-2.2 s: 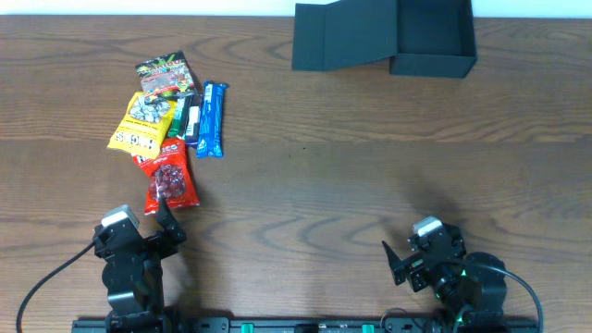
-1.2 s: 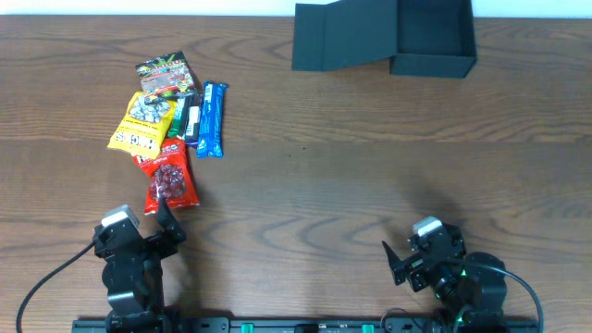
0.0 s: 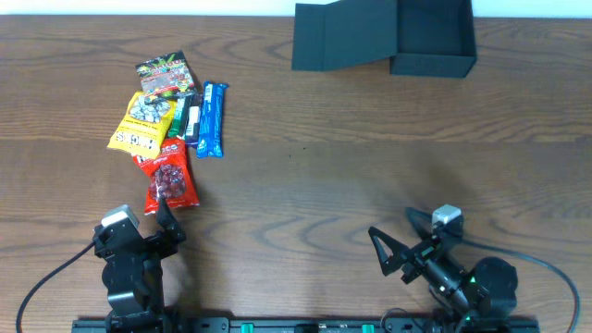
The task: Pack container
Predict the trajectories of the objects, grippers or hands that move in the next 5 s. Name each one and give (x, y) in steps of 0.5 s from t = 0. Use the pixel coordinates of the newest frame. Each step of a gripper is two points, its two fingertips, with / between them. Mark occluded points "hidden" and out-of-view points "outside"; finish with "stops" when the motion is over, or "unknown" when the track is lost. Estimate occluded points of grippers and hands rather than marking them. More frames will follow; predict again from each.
dark box with hinged lid: (386, 36) (386, 36) (386, 36) (386, 36) (384, 43) (379, 62) (375, 80) (375, 82) (375, 83) (367, 97) (338, 105)
robot's right gripper: (372, 231)/(406, 211) (379, 203)/(409, 197) (392, 84)/(435, 85) (402, 11)/(445, 14) (418, 51)/(456, 57) (392, 95)/(426, 95) (378, 89)/(411, 80) (365, 116)/(389, 101) (378, 112)/(386, 107) (346, 120)/(346, 120) (294, 118)/(294, 118)

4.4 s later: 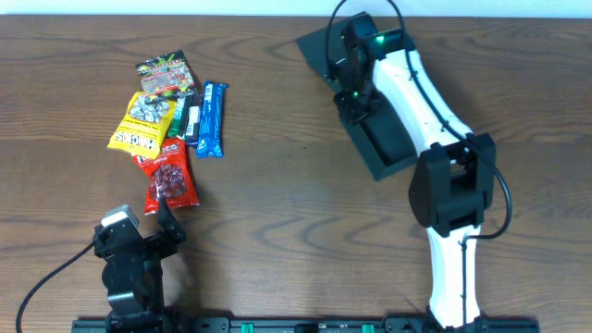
dark box with hinged lid: (373, 95) (344, 103) (314, 111) (307, 114) (305, 115) (305, 115) (311, 114) (319, 112) stops
robot's right gripper: (354, 118)/(354, 118) (303, 123)/(303, 123) (271, 119)/(271, 119) (253, 120)/(271, 122) (273, 98)/(319, 97) (334, 121)/(374, 120) (349, 135)/(349, 135) (351, 133)/(375, 133) (349, 122)/(393, 121) (389, 133)/(445, 129) (391, 143)/(448, 137)

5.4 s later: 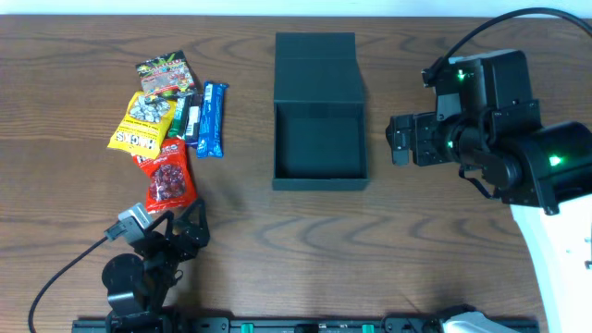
long blue snack pack: (212, 119) (212, 119) (212, 119) (212, 119) (213, 120) (216, 121) (220, 121) (223, 120) (225, 105) (285, 89) (331, 118)
robot's left gripper: (170, 212)/(200, 201) (178, 204)/(211, 202) (156, 166)/(198, 163) (193, 108)/(236, 115) (199, 118)/(237, 123) (202, 116)/(238, 119) (212, 117)/(235, 119) (215, 119)/(235, 121) (219, 108)/(233, 109) (276, 68)/(292, 72) (329, 116)/(346, 119)
robot's right gripper: (389, 133)/(446, 124) (384, 131)/(440, 122) (375, 108)/(431, 95) (364, 78)/(417, 49) (356, 75)/(403, 44) (357, 74)/(405, 43) (357, 69)/(404, 39) (357, 68)/(404, 37) (366, 61)/(416, 32) (444, 46)/(500, 41) (475, 38)/(531, 40)

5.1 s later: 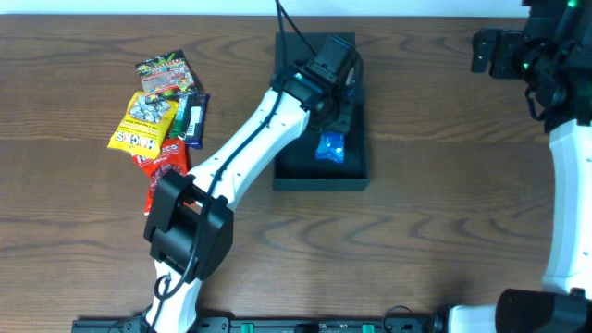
long blue snack pack: (337, 123) (347, 144) (346, 146) (342, 144) (343, 145) stops
robot's left gripper: (332, 119)/(348, 122) (341, 144)/(358, 145) (338, 145)/(363, 145) (344, 145)/(357, 147) (328, 144)/(329, 144) (341, 151)/(342, 151) (340, 149)/(341, 150) (225, 46)/(226, 46) (189, 60)/(192, 61) (194, 76)/(210, 86) (183, 70)/(201, 81)
robot's right gripper: (476, 38)/(533, 39) (482, 41)/(539, 44) (481, 44)/(538, 46) (481, 44)/(537, 47) (477, 47)/(533, 49) (475, 49)/(530, 51) (475, 49)/(530, 51) (473, 47)/(527, 50) (473, 46)/(527, 48) (472, 47)/(526, 49) (471, 52)/(524, 54)

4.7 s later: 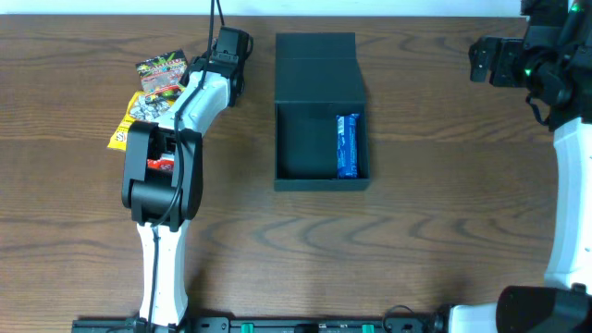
Haribo candy bag: (166, 77) (164, 75) (164, 75) hidden hidden hidden (313, 107) (313, 132) (313, 146) stops
robot's left gripper: (186, 75)/(205, 87) (175, 70)/(193, 81) (176, 75)/(195, 86) (173, 82)/(191, 90) (175, 72)/(175, 73) (206, 26)/(207, 26) (302, 82)/(302, 83) (304, 127)/(305, 128) (336, 93)/(367, 116) (325, 153)/(325, 154) (322, 170)/(323, 171)
robot's right gripper: (471, 50)/(525, 52) (470, 52)/(524, 54) (471, 52)/(524, 55) (471, 51)/(524, 55) (469, 53)/(521, 58) (472, 47)/(525, 52) (499, 37)/(553, 46) (499, 40)/(553, 49) (496, 48)/(549, 58) stops

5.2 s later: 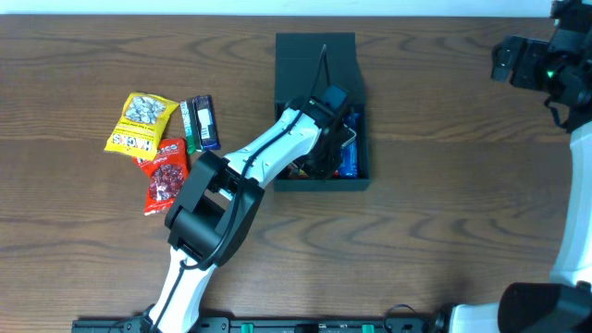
small navy snack bar: (207, 123) (207, 123) (207, 123) (207, 123) (207, 123) (207, 123) (219, 116) (238, 103) (257, 91) (320, 134) (327, 149)
robot's left gripper: (320, 172)/(321, 173) (310, 163)/(311, 164) (268, 61)/(269, 61) (201, 109)/(213, 109) (202, 111)/(220, 107) (199, 114)/(216, 110) (200, 119)/(216, 115) (203, 118)/(211, 116) (249, 78)/(259, 78) (325, 120)/(334, 121) (328, 139)/(342, 139)
robot's right gripper: (495, 50)/(548, 59) (495, 49)/(548, 58) (495, 49)/(548, 58) (495, 50)/(548, 59) (493, 54)/(546, 64) (492, 57)/(544, 67) (492, 58)/(544, 67) (492, 58)/(544, 67) (494, 57)/(546, 67) (509, 59)/(561, 72) (509, 59)/(562, 72)

